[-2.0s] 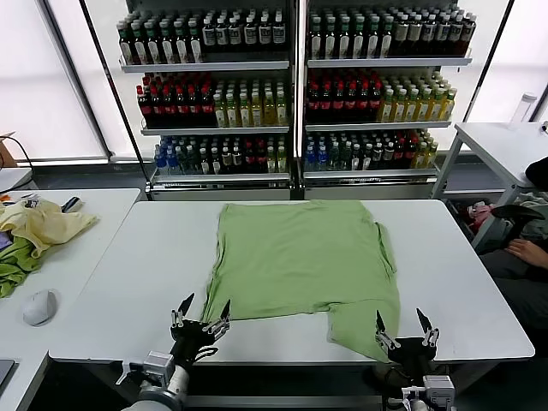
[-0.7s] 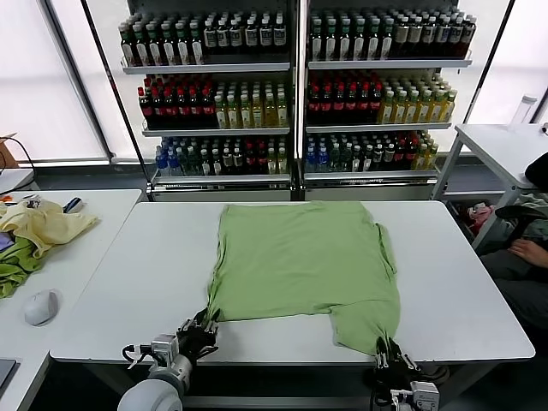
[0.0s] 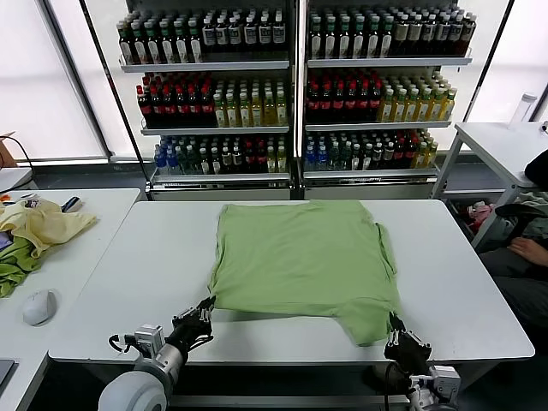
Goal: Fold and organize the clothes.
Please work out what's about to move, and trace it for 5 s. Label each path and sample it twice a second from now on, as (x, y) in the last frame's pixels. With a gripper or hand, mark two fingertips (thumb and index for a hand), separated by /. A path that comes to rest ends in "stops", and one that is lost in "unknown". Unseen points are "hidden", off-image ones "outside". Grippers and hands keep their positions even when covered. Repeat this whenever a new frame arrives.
green polo shirt: (306, 261) (304, 253) (302, 248) (300, 243) (300, 241) (302, 241) (302, 241) (302, 242) (302, 252) (300, 273) (299, 281)
robot's left gripper: (214, 297)/(216, 297) (218, 276)/(220, 277) (222, 259)/(224, 259) (226, 254)/(228, 255) (210, 256)/(226, 257) (201, 266)/(231, 268) (212, 271)/(228, 272) (220, 273)/(223, 273) (215, 281)/(217, 281) (204, 309)/(208, 310) (173, 299)/(197, 303)
robot's right gripper: (395, 306)/(392, 306) (398, 271)/(395, 271) (393, 242)/(390, 242) (379, 239)/(375, 239) (398, 251)/(376, 254) (407, 268)/(376, 271) (394, 269)/(379, 270) (389, 275)/(386, 275) (392, 291)/(389, 291) (397, 314)/(392, 315) (421, 284)/(392, 288)

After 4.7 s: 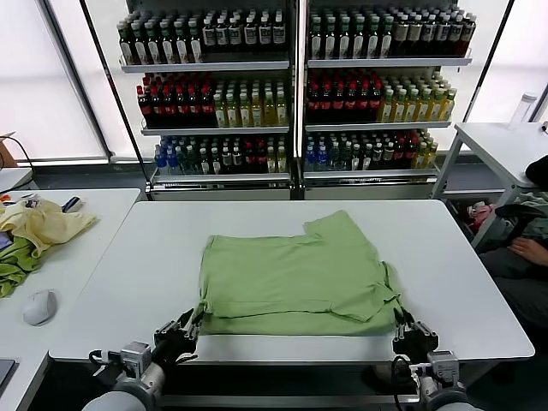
green polo shirt: (300, 281) (299, 281) (298, 281) (298, 281) (297, 281) (295, 280) (295, 281) (294, 283) (293, 289) (293, 297) (293, 299)
human hand on the left: (515, 239)/(507, 247) (517, 250)/(506, 257) (516, 258)/(502, 264) (505, 253)/(488, 257) (498, 249)/(483, 248) stops
human hand on the right: outside outside (518, 267)/(511, 274) (511, 278)/(505, 287) (508, 285)/(509, 297) (511, 283)/(512, 295) stops
robot's left gripper: (193, 311)/(205, 313) (165, 283)/(197, 288) (186, 252)/(216, 256) (197, 238)/(225, 241) (203, 244)/(229, 246) (214, 248)/(224, 248) (218, 250)/(221, 250) (217, 247)/(220, 247) (215, 257)/(218, 257) (213, 274)/(216, 275) (198, 279)/(215, 283)
robot's right gripper: (408, 306)/(394, 308) (418, 267)/(384, 271) (388, 237)/(358, 240) (373, 225)/(345, 228) (365, 228)/(340, 230) (352, 234)/(342, 235) (349, 235)/(347, 235) (354, 231)/(352, 231) (362, 250)/(360, 250) (371, 276)/(369, 277) (381, 285)/(364, 286)

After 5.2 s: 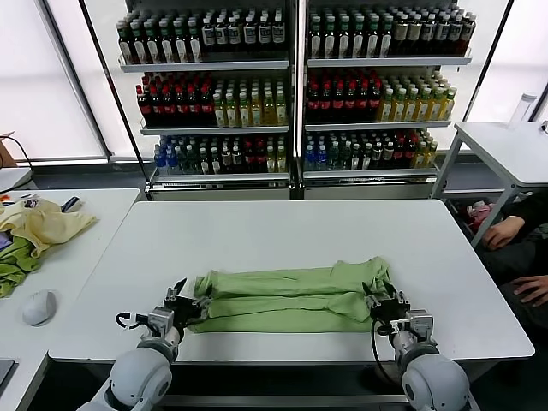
green polo shirt: (293, 299) (277, 298) (261, 296) (237, 292) (223, 286) (238, 288) (245, 290) (248, 291) (252, 293) stops
human hand on the left: (499, 246)/(485, 248) (500, 246)/(486, 249) (501, 246)/(487, 250) (502, 247)/(488, 250) (505, 247)/(491, 250) (524, 252)/(513, 252) (537, 255)/(528, 255) (538, 256)/(530, 258) (539, 257)/(532, 260) (537, 253)/(528, 254) (542, 257)/(535, 260)
human hand on the right: (512, 281)/(515, 292) (512, 281)/(515, 292) (512, 281)/(515, 292) (512, 281)/(515, 292) (514, 279)/(514, 290) (525, 269)/(524, 277) (534, 263)/(533, 270) (537, 264)/(536, 271) (539, 265)/(539, 273) (541, 260)/(539, 268) outside
robot's left gripper: (187, 281)/(212, 286) (187, 295)/(214, 298) (191, 296)/(198, 296) (148, 272)/(151, 272) (144, 241)/(147, 241) (211, 245)/(213, 245) (261, 257)/(263, 256) (279, 268)/(294, 267) (223, 261)/(252, 262) (199, 273)/(226, 271) (210, 284)/(230, 278)
robot's right gripper: (385, 286)/(360, 289) (390, 287)/(357, 291) (392, 282)/(358, 286) (393, 276)/(359, 279) (391, 274)/(358, 278) (392, 273)/(358, 277) (394, 274)/(360, 277) (392, 273)/(358, 277) (388, 275)/(355, 279) (393, 276)/(359, 280) (397, 275)/(363, 278)

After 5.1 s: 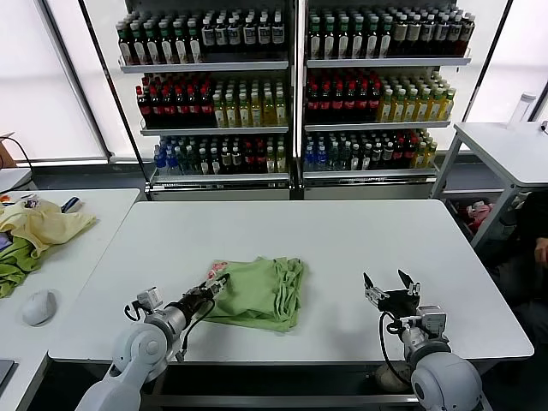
green polo shirt: (253, 294) (256, 294) (225, 281) (155, 255) (172, 252) (212, 256) (245, 259) (245, 259) (245, 259) (248, 259) (256, 257)
human hand on the left: (544, 259)/(537, 261) (541, 258)/(534, 260) (537, 253)/(529, 255) (543, 259)/(537, 264) (540, 256)/(534, 261) (535, 250)/(526, 254) (532, 246)/(522, 248) (537, 246)/(528, 249) (540, 249)/(531, 251) (541, 248)/(533, 251) outside
robot's left gripper: (215, 285)/(231, 279) (226, 278)/(228, 277) (206, 259)/(207, 258) (128, 222)/(130, 220) (165, 225)/(168, 225) (250, 230)/(253, 230) (283, 231)/(300, 235) (232, 225)/(264, 230) (177, 232)/(211, 234) (162, 240)/(197, 241) (161, 246)/(196, 246)
robot's right gripper: (398, 275)/(363, 278) (399, 275)/(365, 279) (401, 273)/(366, 276) (397, 270)/(363, 272) (403, 268)/(368, 270) (411, 265)/(375, 266) (404, 261)/(369, 262) (358, 251)/(326, 252) (312, 245)/(283, 245) (293, 246)/(279, 245) (300, 244)/(298, 244)

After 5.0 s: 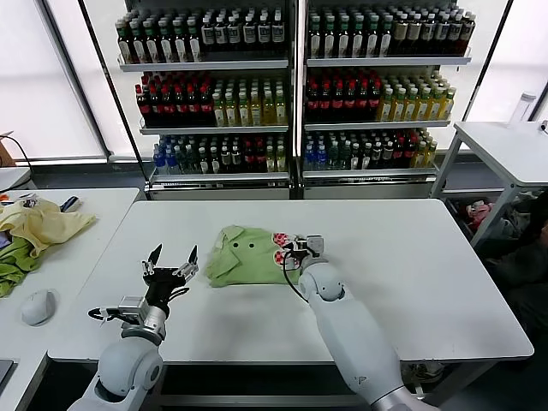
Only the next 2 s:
green polo shirt: (256, 257) (295, 247) (300, 247) stops
robot's left gripper: (161, 246)/(196, 247) (161, 249)/(196, 249) (169, 254)/(204, 256) (171, 258)/(208, 260) (175, 261)/(212, 265)
robot's right gripper: (301, 243)/(299, 243) (333, 234)/(331, 234) (358, 220)/(346, 223) (394, 244)/(361, 248) (411, 255)/(373, 259)

